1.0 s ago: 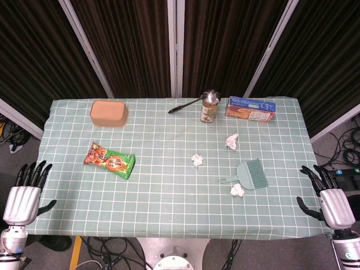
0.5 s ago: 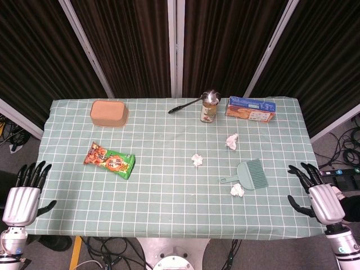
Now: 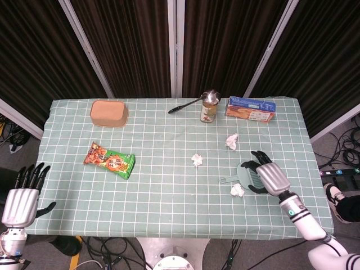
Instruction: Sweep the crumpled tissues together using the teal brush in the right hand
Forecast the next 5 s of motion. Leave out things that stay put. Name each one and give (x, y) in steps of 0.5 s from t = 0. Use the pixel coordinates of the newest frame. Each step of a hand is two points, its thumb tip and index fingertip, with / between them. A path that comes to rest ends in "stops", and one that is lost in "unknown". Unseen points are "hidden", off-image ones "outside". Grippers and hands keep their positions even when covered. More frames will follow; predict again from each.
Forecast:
teal hand brush: (248, 175) (248, 175) (248, 175) (248, 175) (250, 179) (260, 188) (245, 195) (222, 178) (207, 163) (213, 151) (236, 138)
crumpled white tissue: (237, 190) (237, 190) (240, 195) (240, 195) (240, 195) (240, 195) hidden hidden (205, 179) (201, 177) (201, 177)
right robot hand: (249, 186)/(241, 165) (232, 181)/(224, 165) (232, 184)/(225, 172) (229, 184)/(224, 176) (232, 184)/(228, 176) (247, 186)/(247, 177) (234, 190)/(235, 181) (211, 173)/(213, 164) (196, 159)/(196, 150) (200, 148)/(200, 140) (222, 135)/(220, 126)

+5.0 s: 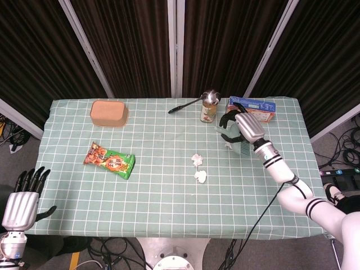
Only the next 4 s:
teal hand brush: (236, 138) (228, 142) (219, 150) (217, 153) (206, 161) (208, 165) (233, 166) (253, 166) (258, 165)
crumpled white tissue: (232, 141) hidden hidden (208, 161) (200, 166) (196, 168) stops
crumpled white tissue: (197, 160) (197, 160) (197, 160) (197, 160) (190, 163) (185, 165) stops
right robot hand: (222, 135)/(220, 126) (213, 141)/(210, 133) (206, 147)/(204, 139) (206, 149)/(204, 141) (196, 158)/(193, 149) (199, 162)/(197, 154) (222, 165)/(220, 157) (240, 168)/(232, 153) (268, 171)/(262, 147)

